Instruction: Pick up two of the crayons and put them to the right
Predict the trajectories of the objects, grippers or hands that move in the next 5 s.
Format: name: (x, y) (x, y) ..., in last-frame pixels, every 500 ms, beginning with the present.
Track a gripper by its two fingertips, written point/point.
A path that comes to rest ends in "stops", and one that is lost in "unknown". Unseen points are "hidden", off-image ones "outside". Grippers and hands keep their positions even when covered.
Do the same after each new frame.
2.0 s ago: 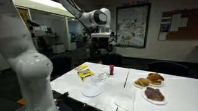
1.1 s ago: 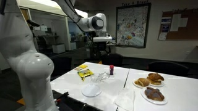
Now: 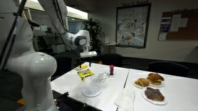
gripper: (90, 66)/(81, 68) (90, 70)/(82, 72) (90, 70)/(82, 71) (90, 69)/(82, 70) (83, 73)/(75, 73) (84, 80)/(75, 80) (88, 78)/(80, 78) (91, 77)/(83, 78) (93, 78)/(85, 78) (90, 76)/(82, 75) (90, 77)/(82, 76)

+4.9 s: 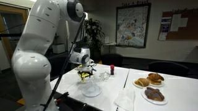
gripper: (90, 77)/(82, 76) (85, 77)/(77, 76) (81, 76)/(74, 76) (80, 74)/(72, 74) (79, 74)/(72, 74) (79, 74)/(71, 75) (81, 76)/(73, 76) (82, 79)/(74, 79) (85, 79)/(77, 79) (87, 76)/(79, 77) (88, 78)/(80, 79)

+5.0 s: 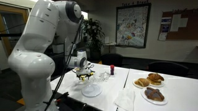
yellow marker: (84, 78) (84, 78) (85, 79) (84, 79) (77, 80) (73, 83) (72, 83) (78, 79) (85, 73) (91, 69) (96, 71)
yellow Crayola box: (85, 73) (85, 73) (86, 74) (85, 74) (82, 75) (80, 76) stops
dark green marker: (82, 77) (82, 77) (83, 78) (82, 78) (76, 79) (74, 80) stops
gripper: (88, 78)/(80, 79) (88, 80)/(82, 80) (85, 79)/(83, 80) (85, 80)/(84, 80) (78, 81)/(76, 81) (72, 83)/(71, 83) (70, 85)/(68, 85) (73, 78)/(72, 78) (83, 72)/(82, 72) (90, 71)/(88, 71) (94, 72)/(93, 72)

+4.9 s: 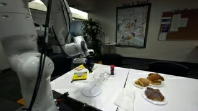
yellow marker: (93, 70) (104, 72) (109, 76) (110, 82) (110, 87) (111, 89) stops
gripper: (91, 72)/(90, 71) (102, 74)/(100, 74) (107, 79)/(106, 79) (106, 86)/(105, 85) (110, 91)/(108, 90) (109, 88)/(102, 87) (104, 83)/(96, 83) (96, 79)/(88, 79) (89, 74)/(81, 74) (85, 73)/(77, 72) (83, 73)/(75, 72)

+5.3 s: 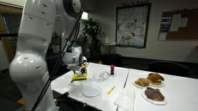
yellow Crayola box: (80, 76) (80, 76) (80, 76) (80, 76) (81, 75) (82, 74) (83, 73) stops
dark green marker: (74, 80) (74, 80) (74, 80) (75, 79) (76, 79) (77, 78) (79, 77) (79, 76) stops
gripper: (82, 74)/(75, 73) (81, 80)/(74, 78) (81, 81)/(77, 80) (76, 81)/(76, 81) (76, 80)/(76, 80) (79, 78)/(79, 78) (82, 76)/(81, 76) (81, 76)/(81, 76) (79, 74)/(79, 74) (77, 72)/(77, 72) (77, 70)/(75, 70)

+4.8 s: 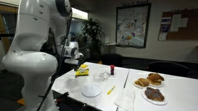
yellow Crayola box: (82, 72) (82, 72) (82, 72) (82, 72) (82, 72) (80, 73) (81, 72) (79, 73) (77, 73) (75, 74) (73, 76)
dark green marker: (78, 76) (78, 76) (78, 76) (78, 76) (78, 76) (74, 76) (75, 75) (73, 76) (70, 77) (67, 78) (65, 80)
gripper: (76, 71)/(75, 71) (79, 71)/(74, 70) (79, 74)/(73, 73) (80, 77)/(76, 76) (80, 76)/(76, 75) (77, 76)/(72, 75) (76, 76)/(73, 75) (76, 76)/(75, 76) (75, 76)/(74, 76) (66, 79)/(65, 79) (64, 82)/(63, 81)

